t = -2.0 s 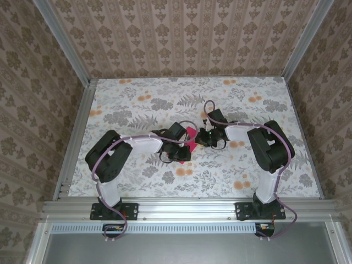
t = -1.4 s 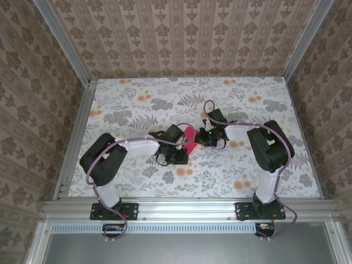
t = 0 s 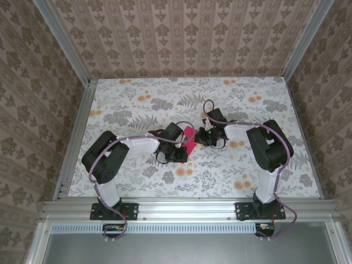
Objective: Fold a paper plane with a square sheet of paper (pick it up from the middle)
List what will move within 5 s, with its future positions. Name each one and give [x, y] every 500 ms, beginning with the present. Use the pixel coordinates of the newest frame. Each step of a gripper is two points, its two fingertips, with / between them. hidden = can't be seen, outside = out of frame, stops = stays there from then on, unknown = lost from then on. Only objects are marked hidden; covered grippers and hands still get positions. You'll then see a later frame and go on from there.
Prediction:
robot's left gripper: [184, 162]/[185, 162] [181, 165]/[183, 165] [155, 147]/[164, 144] [150, 150]/[161, 144] [152, 152]/[164, 147] [155, 152]/[166, 147] [158, 153]/[167, 148] [159, 153]/[168, 149] [165, 157]/[173, 153] [169, 162]/[177, 158] [171, 159]/[179, 155]
robot's right gripper: [195, 142]/[197, 143] [195, 142]/[196, 142] [191, 138]/[197, 139] [187, 138]/[197, 137] [179, 143]/[187, 139] [179, 141]/[187, 139] [176, 149]/[183, 149] [181, 147]/[187, 145] [181, 146]/[187, 145] stops

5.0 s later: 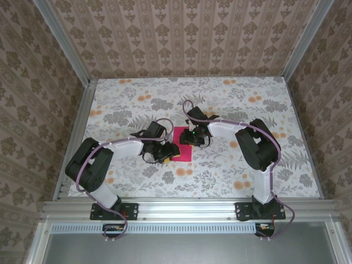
robot's left gripper: [171, 159]/[179, 155] [170, 160]/[178, 155] [172, 159]/[180, 154] [175, 154]/[181, 150] [179, 149]/[184, 146] [180, 148]/[186, 144] [180, 147]/[184, 144] [179, 148]/[184, 144] [180, 147]/[186, 143] stops
robot's right gripper: [181, 144]/[188, 145] [181, 144]/[188, 145] [181, 144]/[188, 145] [182, 144]/[188, 145] [183, 144]/[188, 145] [183, 144]/[188, 145] [185, 143]/[189, 144] [191, 142]/[195, 144] [191, 144]/[195, 146] [192, 145]/[195, 146] [190, 143]/[194, 145]

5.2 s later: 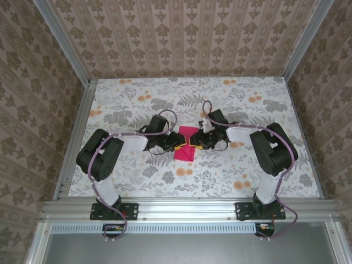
robot's right gripper: [189, 145]/[193, 147] [190, 146]/[191, 147] [192, 146]/[193, 146] [193, 146]/[194, 146] [194, 146]/[195, 147] [193, 146]/[195, 147] [193, 146]/[195, 147] [193, 146]/[195, 146] [194, 144]/[197, 144] [193, 151]/[195, 152] [190, 155]/[193, 156]

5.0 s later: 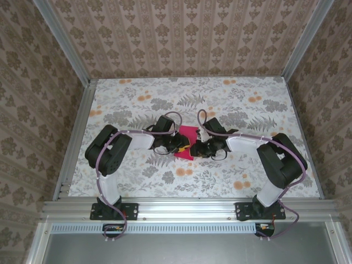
robot's left gripper: [186, 148]/[189, 146] [186, 148]/[189, 146] [186, 148]/[189, 146] [186, 148]/[189, 146] [186, 148]/[189, 146] [186, 148]/[189, 146] [186, 148]/[189, 146] [186, 148]/[189, 146] [186, 148]/[189, 145] [181, 145]/[184, 143] [173, 139]/[176, 136]

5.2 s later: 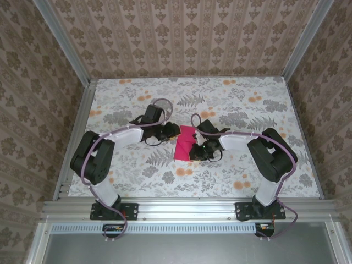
robot's left gripper: [177, 136]/[180, 134] [183, 147]/[185, 146] [183, 148]/[185, 147] [183, 148]/[185, 147] [185, 146]/[188, 144] [188, 150]/[190, 149] [186, 151]/[188, 150] [180, 146]/[182, 144] stops
robot's right gripper: [191, 160]/[193, 160] [191, 160]/[193, 160] [188, 154]/[190, 155] [190, 157]/[192, 158] [191, 158]/[193, 158] [192, 158]/[193, 158] [192, 158]/[193, 158] [193, 158]/[193, 158] [191, 156]/[192, 156] [185, 150]/[187, 150] [186, 153]/[188, 153]

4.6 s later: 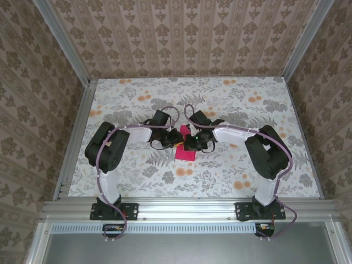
robot's right gripper: [185, 150]/[187, 150] [187, 154]/[189, 154] [191, 159]/[193, 159] [193, 155]/[195, 155] [190, 147]/[193, 147] [193, 145]/[198, 145] [193, 145]/[196, 146] [196, 145]/[197, 145] stops

